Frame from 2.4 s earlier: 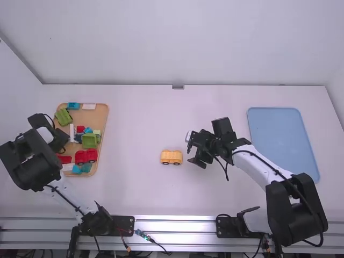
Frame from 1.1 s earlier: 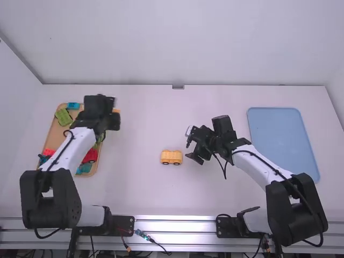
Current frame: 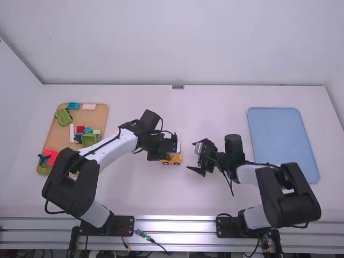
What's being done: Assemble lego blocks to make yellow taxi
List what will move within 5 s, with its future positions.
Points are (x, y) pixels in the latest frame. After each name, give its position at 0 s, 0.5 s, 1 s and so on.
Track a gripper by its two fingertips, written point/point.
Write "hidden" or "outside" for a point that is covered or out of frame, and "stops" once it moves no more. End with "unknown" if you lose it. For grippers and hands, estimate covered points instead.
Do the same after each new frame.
robot's right gripper: (187, 166)/(192, 145) (179, 164)/(183, 144) (172, 166)/(175, 146) (171, 165)/(174, 148) stops

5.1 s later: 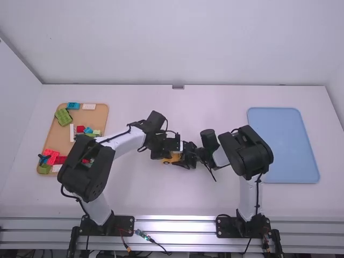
robot's left gripper: (171, 151)/(171, 157) (170, 152)/(170, 158) (171, 153)/(170, 156) (171, 149)/(170, 161) (175, 149)/(172, 165) (171, 147)/(170, 149) (175, 151)/(175, 151) (176, 152)/(176, 152) (177, 151)/(177, 151) (174, 151)/(174, 151) (156, 141)/(156, 141)

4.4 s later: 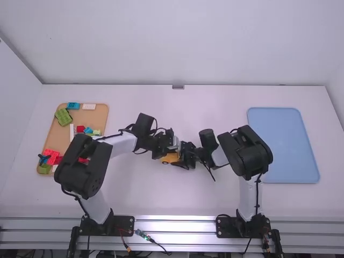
yellow lego car base with wheels: (171, 157) (171, 157) (171, 157) (171, 157) (193, 151) (231, 143) (268, 134) (274, 137) (273, 140) (274, 141) hidden
yellow lego roof piece: (171, 154) (171, 154) (171, 153) (171, 152) (194, 147) (232, 140) (271, 132) (278, 135) (277, 139) (278, 140) hidden
robot's left gripper: (176, 151)/(176, 151) (159, 143)/(159, 143) (149, 129)/(153, 148) (149, 130)/(153, 148) (149, 128)/(153, 147) (149, 127)/(153, 146) (149, 126)/(154, 145) (149, 124)/(154, 142) (148, 121)/(154, 139) (140, 115)/(154, 125) (126, 106)/(145, 109)
robot's right gripper: (172, 163)/(173, 150) (172, 164)/(174, 150) (171, 165)/(173, 145) (167, 161)/(169, 150) (177, 151)/(180, 141) (222, 127)/(231, 119) (268, 128)/(281, 126) (268, 134)/(282, 133) (264, 137)/(285, 138) (263, 122)/(287, 121) (247, 116)/(270, 114)

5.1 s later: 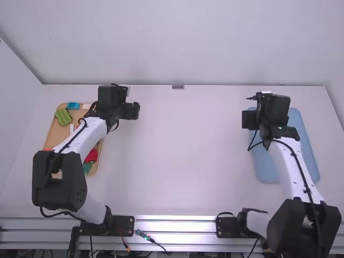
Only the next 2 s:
robot's left gripper: (120, 105)/(139, 107) (113, 111)/(127, 112) (114, 131)/(121, 131) (117, 152)/(117, 152) (117, 160)/(117, 160)
robot's right gripper: (245, 114)/(268, 113) (238, 114)/(255, 114) (242, 134)/(249, 135) (242, 152)/(242, 152) (243, 152)/(243, 152)

